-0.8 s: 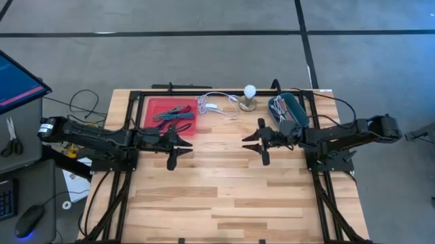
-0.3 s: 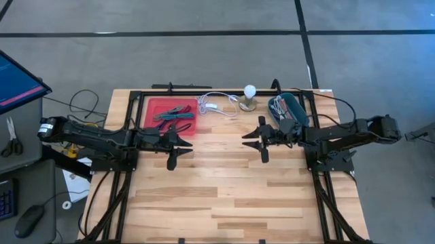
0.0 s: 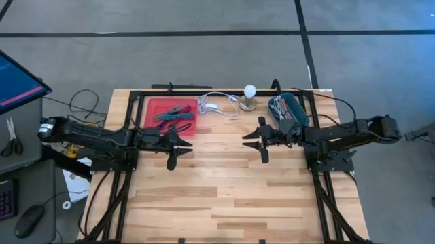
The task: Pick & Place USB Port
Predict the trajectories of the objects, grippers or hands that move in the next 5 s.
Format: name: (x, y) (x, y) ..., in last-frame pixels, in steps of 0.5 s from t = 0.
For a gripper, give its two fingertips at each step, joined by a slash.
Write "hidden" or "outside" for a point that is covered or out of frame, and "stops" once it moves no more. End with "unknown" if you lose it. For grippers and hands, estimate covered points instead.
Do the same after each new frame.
robot's right gripper: (241, 144)/(241, 139) (242, 145)/(242, 140) (246, 135)/(246, 130) (269, 143)/(266, 137) (287, 150)/(283, 144) (304, 159)/(300, 153) (295, 160)/(291, 155) (292, 160)/(289, 154) (288, 158)/(285, 153) (283, 161)/(280, 156) (282, 161)/(279, 156)

